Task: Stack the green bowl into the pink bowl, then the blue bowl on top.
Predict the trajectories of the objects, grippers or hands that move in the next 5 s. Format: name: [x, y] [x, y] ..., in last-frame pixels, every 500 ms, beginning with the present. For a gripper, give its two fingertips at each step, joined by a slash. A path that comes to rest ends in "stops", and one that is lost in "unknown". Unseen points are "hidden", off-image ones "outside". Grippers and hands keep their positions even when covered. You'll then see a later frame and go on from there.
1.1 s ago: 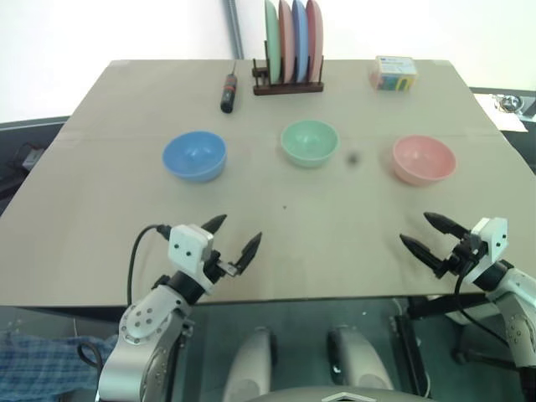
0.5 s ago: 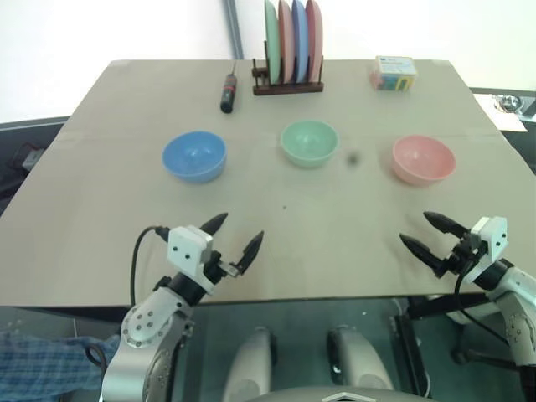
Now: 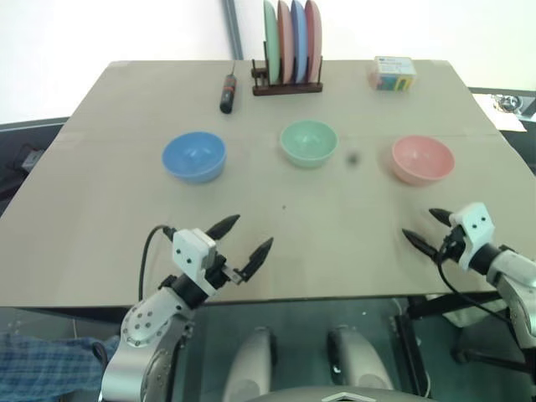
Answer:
pink bowl: [423, 160] [423, 160] [421, 153] [396, 160] [324, 188] [306, 205] [308, 208] [305, 211] [302, 214] stops
green bowl: [309, 143] [309, 143] [309, 143] [309, 143] [309, 143] [309, 143] [310, 141] [312, 135] [314, 129] [305, 126] [301, 188]
left gripper: [240, 214]/[273, 237] [260, 207]/[291, 235] [264, 206]/[295, 234] [262, 209]/[292, 238] [263, 208]/[293, 236] [255, 200]/[287, 225] [237, 192]/[272, 211] [226, 195]/[262, 212] [214, 197]/[252, 213] [220, 196]/[256, 216] [231, 192]/[262, 218]
right gripper: [402, 229]/[429, 209] [404, 172]/[430, 144] [394, 175]/[410, 162] [376, 184]/[390, 174] [321, 226]/[324, 202] [308, 218]/[309, 175] [305, 173]/[313, 135] [303, 167]/[312, 139] [301, 161]/[310, 143] [296, 165]/[303, 151] [293, 214]/[291, 184]

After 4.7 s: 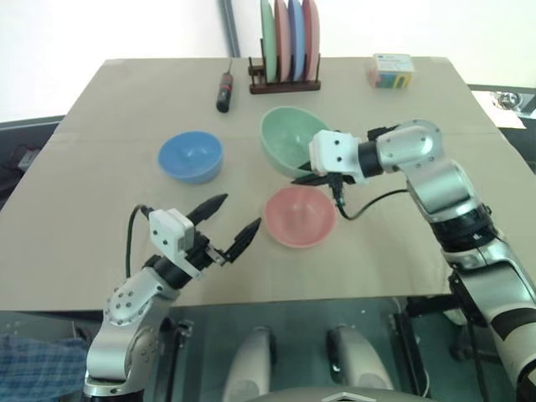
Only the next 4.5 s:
green bowl: [296, 142] [304, 219] [303, 213] stops
blue bowl: [194, 157] [194, 157] [194, 157] [203, 151] [213, 145] [270, 155] [308, 182] [301, 204] stops
left gripper: [228, 193]/[261, 217] [233, 192]/[263, 219] [204, 161]/[238, 179] [215, 158]/[240, 172] [225, 155]/[242, 166] [273, 175]/[283, 185] [310, 189]/[309, 215] [294, 167]/[296, 213] [249, 187]/[263, 224] [203, 207]/[229, 236]
right gripper: [291, 183]/[297, 168] [294, 234]/[287, 194] [332, 172]/[342, 140] [341, 166]/[355, 135] [351, 160]/[368, 129] [352, 160]/[369, 129] [351, 161]/[368, 130] [359, 169]/[374, 139] [394, 199]/[407, 170] [429, 229]/[439, 201]

